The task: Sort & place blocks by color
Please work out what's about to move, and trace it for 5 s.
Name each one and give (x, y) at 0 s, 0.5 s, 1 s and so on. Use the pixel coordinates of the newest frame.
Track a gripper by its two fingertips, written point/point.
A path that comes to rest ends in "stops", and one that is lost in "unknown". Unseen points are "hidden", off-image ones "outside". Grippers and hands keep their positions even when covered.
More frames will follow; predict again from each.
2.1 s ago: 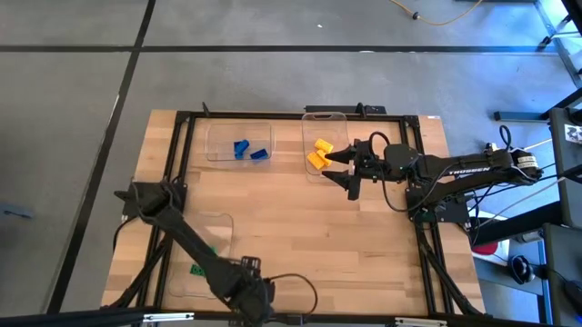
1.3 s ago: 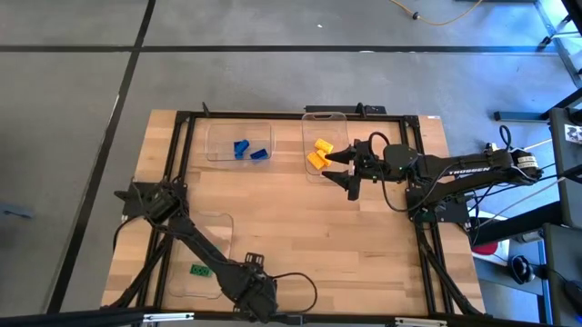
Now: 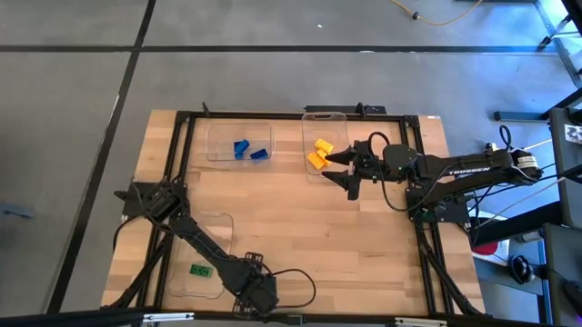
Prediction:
green brick: hidden hidden hidden (269, 203) (256, 189) (256, 183) (256, 181) (256, 180) (253, 181) (251, 183) (249, 189)
robot's left gripper: (253, 279)/(250, 296) (259, 278)/(257, 286) (278, 242)/(278, 251) (273, 195)/(274, 203) (260, 184)/(259, 192) (261, 177)/(259, 184) (261, 174)/(259, 182) (261, 173)/(260, 181) (257, 174)/(256, 182) (256, 177)/(254, 185) (254, 181)/(252, 189)
robot's right gripper: (322, 173)/(325, 158) (322, 173)/(325, 159) (322, 176)/(325, 161) (324, 187)/(323, 171) (323, 193)/(321, 175) stops

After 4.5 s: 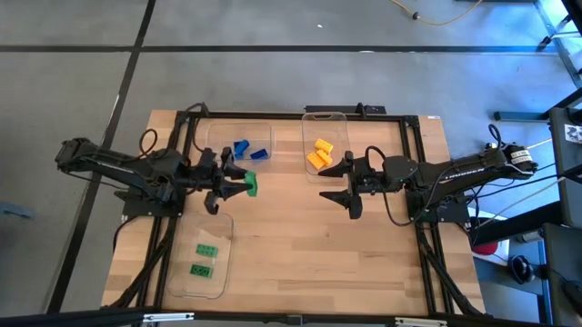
green brick: (251, 183) (249, 189) (248, 193) (238, 212) hidden hidden hidden (208, 257) stops
robot's left gripper: (256, 177)/(254, 185) (254, 181)/(252, 189) (253, 188)/(250, 196) (250, 203)/(247, 210) (212, 245)/(208, 253) (210, 261)/(205, 269) (212, 259)/(207, 268) (212, 255)/(206, 269) (234, 181)/(235, 197) (239, 151)/(239, 166) (236, 153)/(235, 163)

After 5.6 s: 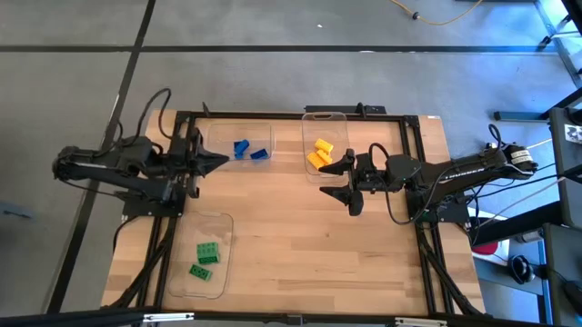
robot's left gripper: (230, 158)/(230, 158) (223, 168)/(223, 168) (224, 173)/(224, 173) (228, 176)/(228, 176) stops
robot's right gripper: (320, 188)/(319, 170) (320, 188)/(319, 170) (320, 187)/(319, 169) (320, 180)/(320, 171) (350, 186)/(350, 185) (375, 189)/(375, 189) (368, 190)/(368, 190) stops

